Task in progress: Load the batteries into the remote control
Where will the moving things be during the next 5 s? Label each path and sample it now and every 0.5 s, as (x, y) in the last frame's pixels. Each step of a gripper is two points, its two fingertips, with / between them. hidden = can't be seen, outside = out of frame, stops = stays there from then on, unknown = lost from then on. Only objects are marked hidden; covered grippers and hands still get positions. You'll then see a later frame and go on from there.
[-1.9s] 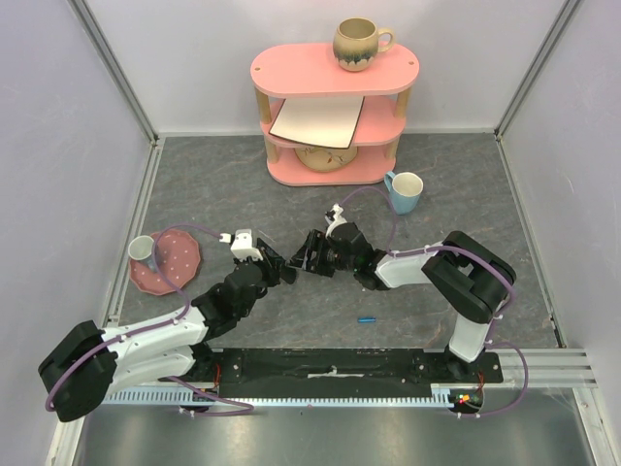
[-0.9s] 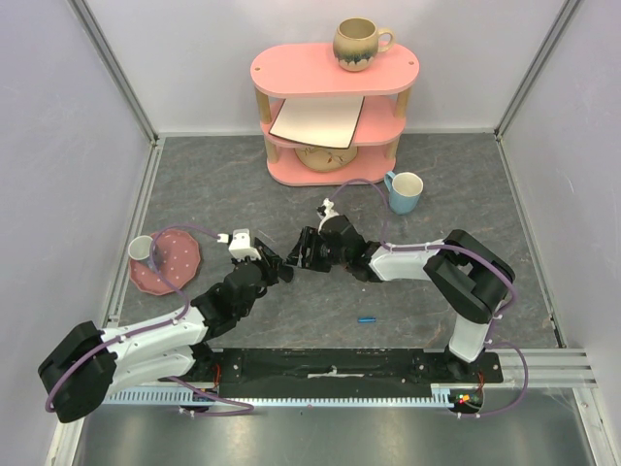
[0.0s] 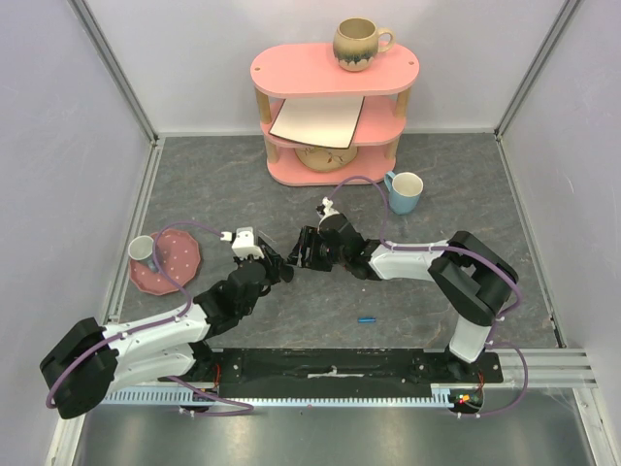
robot's right gripper: (287, 263)/(303, 264) (296, 271)/(313, 273) (294, 271)/(311, 273) (286, 269)/(302, 271) (289, 267)/(306, 270) (290, 266)/(306, 269) (289, 267)/(306, 269) (289, 266)/(306, 270) (286, 266)/(303, 269) (287, 266)/(304, 269) (286, 265)/(297, 266)

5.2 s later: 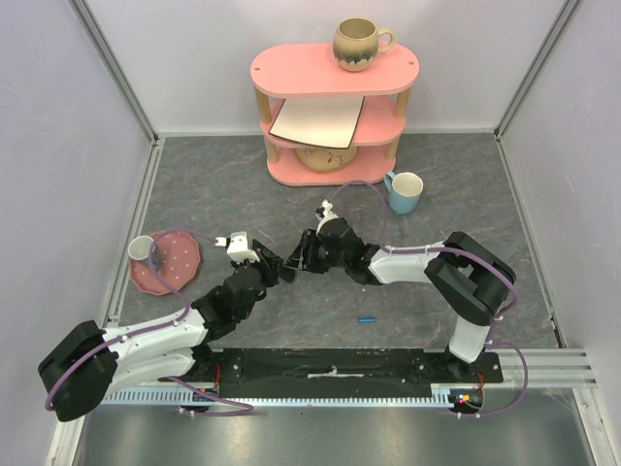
robot's right gripper: (286, 265)/(295, 266) (287, 265)/(289, 266) (287, 265)/(287, 265) (288, 265)/(288, 265) (291, 267)/(291, 267) (306, 281)/(311, 282) (293, 272)/(309, 275) (285, 265)/(302, 270) (287, 267)/(303, 272) (284, 264)/(299, 271) (284, 264)/(297, 270)

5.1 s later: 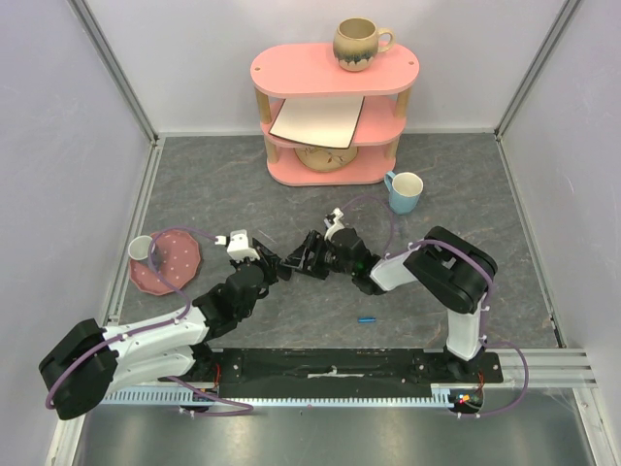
robot's right gripper: (283, 263)/(296, 269) (286, 262)/(287, 262) (294, 271)/(307, 274) (301, 269)/(325, 269) (300, 272)/(323, 271) (290, 269)/(311, 268) (288, 268)/(308, 269) (287, 267)/(307, 268) (288, 268)/(308, 270) (288, 268)/(307, 269) (288, 267)/(301, 268)

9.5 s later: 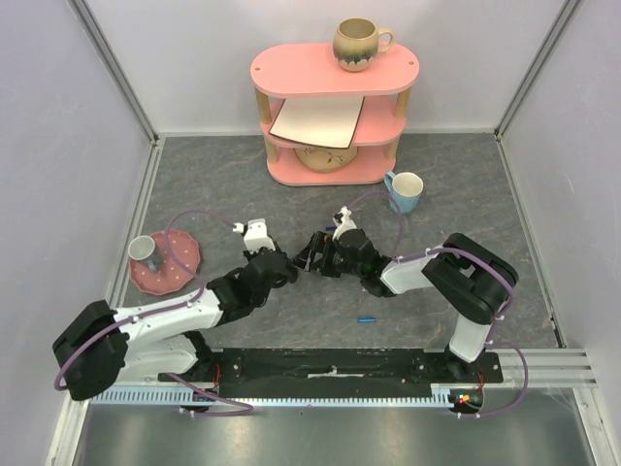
robot's left gripper: (280, 255)/(283, 254) (281, 254)/(284, 253) (272, 253)/(276, 252) (278, 262)/(282, 262) (276, 264)/(279, 263) (274, 263)/(278, 263) (270, 262)/(273, 262) stops
robot's right gripper: (290, 263)/(310, 266) (286, 272)/(303, 273) (293, 265)/(314, 261) (310, 253)/(336, 248) (309, 233)/(333, 228) (298, 253)/(318, 246) (290, 269)/(307, 267) (286, 272)/(301, 273) (281, 272)/(296, 274) stops

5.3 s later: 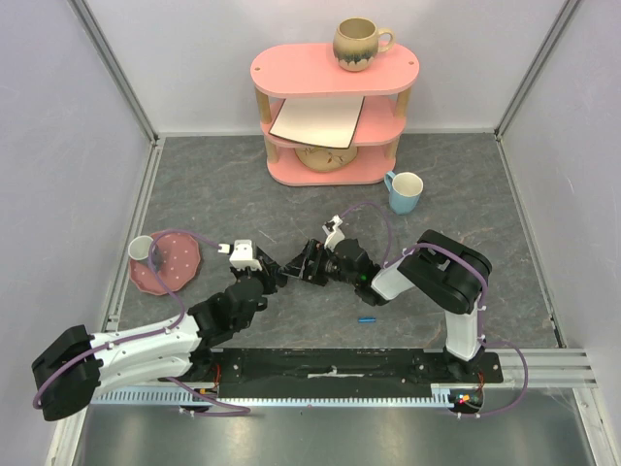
robot's right gripper: (280, 270)/(294, 274) (280, 269)/(293, 273) (281, 269)/(295, 273) (281, 269)/(295, 273) (280, 270)/(295, 273) (276, 269)/(291, 271) (274, 268)/(284, 269) stops

